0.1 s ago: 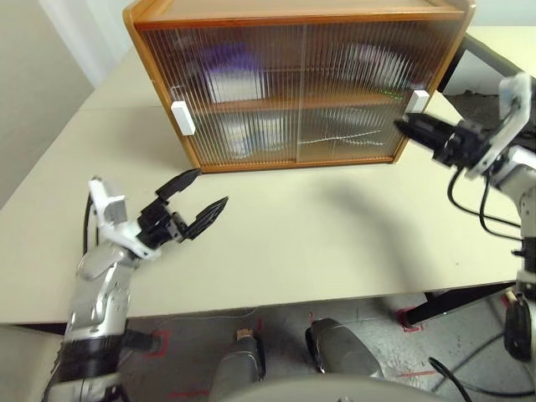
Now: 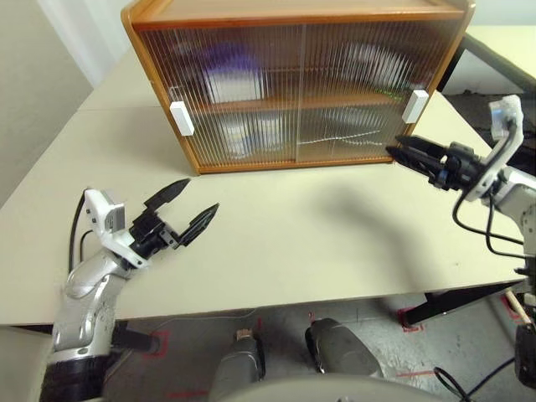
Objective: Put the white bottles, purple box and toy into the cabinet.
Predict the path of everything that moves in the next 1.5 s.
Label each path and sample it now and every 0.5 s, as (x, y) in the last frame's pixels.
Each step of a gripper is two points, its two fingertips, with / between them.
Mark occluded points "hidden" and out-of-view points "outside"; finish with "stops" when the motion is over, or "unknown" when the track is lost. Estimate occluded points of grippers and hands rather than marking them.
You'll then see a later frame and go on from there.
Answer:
left gripper: (190, 179)/(219, 203) (155, 189)/(189, 203) (120, 198)/(159, 203) (90, 204)/(134, 201)
right gripper: (386, 148)/(396, 137) (411, 149)/(428, 140) (436, 149)/(460, 142) (456, 147)/(485, 143)

